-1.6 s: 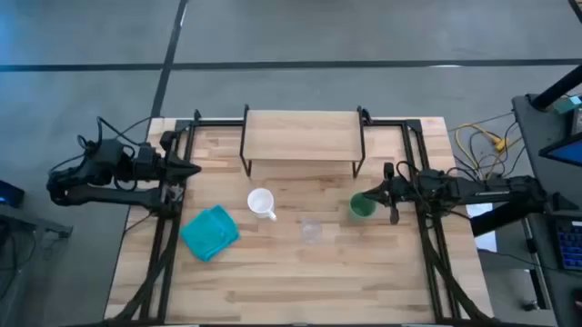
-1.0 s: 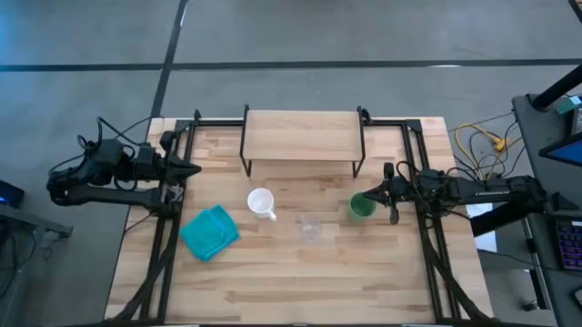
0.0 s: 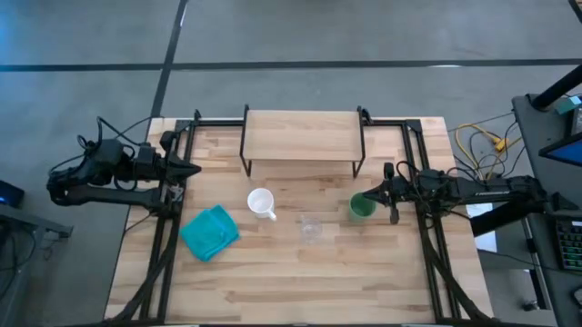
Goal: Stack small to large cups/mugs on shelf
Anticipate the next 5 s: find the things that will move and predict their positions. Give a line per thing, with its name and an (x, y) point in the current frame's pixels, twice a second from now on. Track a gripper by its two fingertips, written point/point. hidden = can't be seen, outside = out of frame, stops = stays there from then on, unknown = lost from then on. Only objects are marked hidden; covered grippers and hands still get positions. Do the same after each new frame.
robot's left gripper: (211, 172)/(211, 172) (211, 172)/(211, 172) (211, 172)/(211, 172) (211, 172)/(211, 172) (211, 172)/(211, 172) (211, 172)/(211, 172) (211, 172)/(211, 172) (199, 158)/(199, 158) (176, 144)/(176, 144) (204, 144)/(204, 144) (237, 144)/(237, 144)
robot's right gripper: (362, 195)/(362, 194) (362, 195)/(362, 194) (362, 195)/(362, 194) (362, 195)/(362, 194) (362, 195)/(362, 194) (363, 180)/(363, 180) (362, 180)/(363, 180) (362, 180)/(362, 180) (362, 180)/(362, 180) (364, 176)/(364, 175) (373, 164)/(373, 163)

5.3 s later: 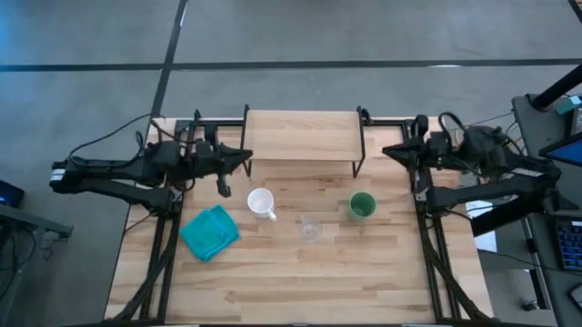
robot's left gripper: (252, 150)/(252, 150) (258, 153)/(258, 153) (255, 150)/(255, 150) (262, 165)/(262, 165) (276, 187)/(276, 187) (288, 191)/(288, 191) (274, 169)/(274, 169) (258, 157)/(258, 157) stops
robot's right gripper: (381, 150)/(381, 149) (378, 147)/(378, 146) (357, 160)/(358, 156) (354, 174)/(355, 167) (344, 189)/(345, 184) (337, 197)/(338, 192) (321, 214)/(322, 210) (317, 224)/(318, 221) (316, 225)/(317, 222) (321, 216)/(322, 213) (359, 214)/(361, 210)

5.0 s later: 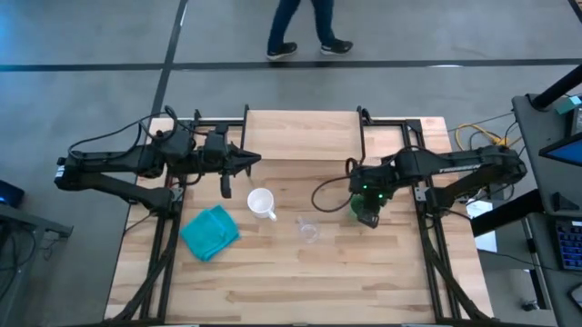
green cup: (362, 207) (362, 206) (363, 206) (359, 197) (352, 146) (348, 123) (349, 124) (348, 131) stops
robot's left gripper: (260, 155)/(260, 155) (260, 154)/(260, 154) (260, 154)/(260, 154) (260, 154)/(260, 154) (260, 153)/(260, 153) (260, 150)/(260, 150) (259, 147)/(259, 147) (259, 144)/(259, 144) (277, 135)/(277, 135) (311, 134)/(311, 134) (334, 138)/(334, 138)
robot's right gripper: (359, 214)/(361, 210) (357, 220)/(359, 216) (356, 219)/(357, 216) (360, 207)/(360, 207) (355, 151)/(355, 151) (348, 133)/(348, 133) (351, 127)/(351, 127) (349, 134)/(349, 134) stops

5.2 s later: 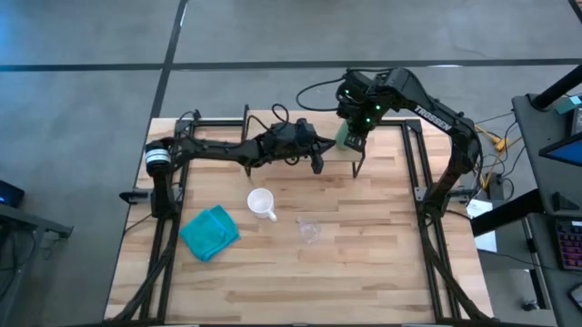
robot's left gripper: (335, 140)/(335, 140) (332, 136)/(332, 136) (337, 135)/(337, 135) (337, 135)/(337, 135) (338, 135)/(338, 135) (338, 135)/(338, 135) (332, 136)/(332, 136) (302, 138)/(302, 138) (266, 173)/(266, 173) (261, 202)/(261, 202) (263, 209)/(263, 209)
robot's right gripper: (350, 136)/(350, 136) (350, 136)/(350, 136) (350, 137)/(350, 137) (349, 136)/(349, 136) (344, 135)/(345, 132) (346, 131)/(347, 128) (349, 115)/(351, 112) (344, 137)/(345, 134) (329, 165)/(330, 162) (327, 170)/(328, 166) (327, 172)/(327, 167)

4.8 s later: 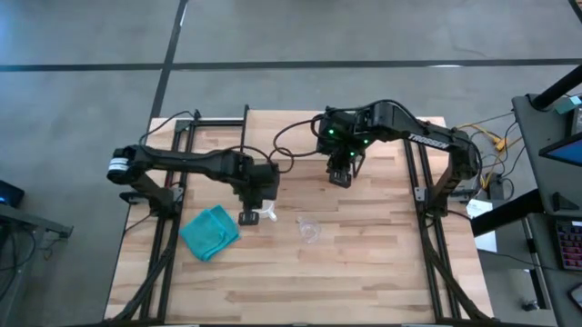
white mug: (261, 203) (261, 203) (261, 203) (262, 203) (264, 202) (265, 200) (266, 198) (274, 174) (284, 145) (291, 140) (298, 135)
robot's left gripper: (263, 208)/(263, 208) (264, 205)/(264, 208) (264, 211)/(264, 216) (267, 211)/(267, 216) (266, 209)/(266, 214) (266, 211)/(266, 212) (266, 209)/(266, 209) (279, 183)/(279, 183) (281, 150)/(281, 150) (296, 145)/(296, 145) (297, 141)/(297, 141)
robot's right gripper: (327, 172)/(327, 167) (327, 171)/(327, 166) (326, 171)/(327, 166) (325, 171)/(326, 165) (325, 171)/(326, 165) (316, 172)/(316, 167) (310, 180)/(308, 173) (309, 179)/(308, 173) (315, 175)/(314, 171) stops

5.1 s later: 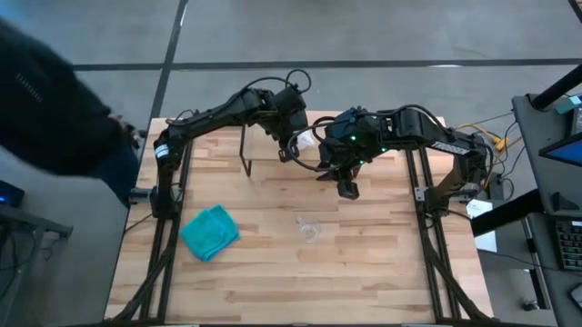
robot's left gripper: (297, 141)/(297, 141) (297, 141)/(297, 141) (300, 137)/(301, 139) (305, 135)/(306, 137) (297, 133)/(298, 136) (277, 138)/(277, 141) (280, 188)/(280, 191) (301, 225)/(300, 228) (307, 238)/(306, 241) stops
robot's right gripper: (318, 178)/(317, 172) (319, 179)/(318, 172) (320, 180)/(319, 173) (321, 180)/(320, 173) (324, 185)/(323, 178) (317, 211)/(318, 205) (325, 220)/(326, 216) (350, 217)/(350, 212) (354, 212)/(354, 207) stops

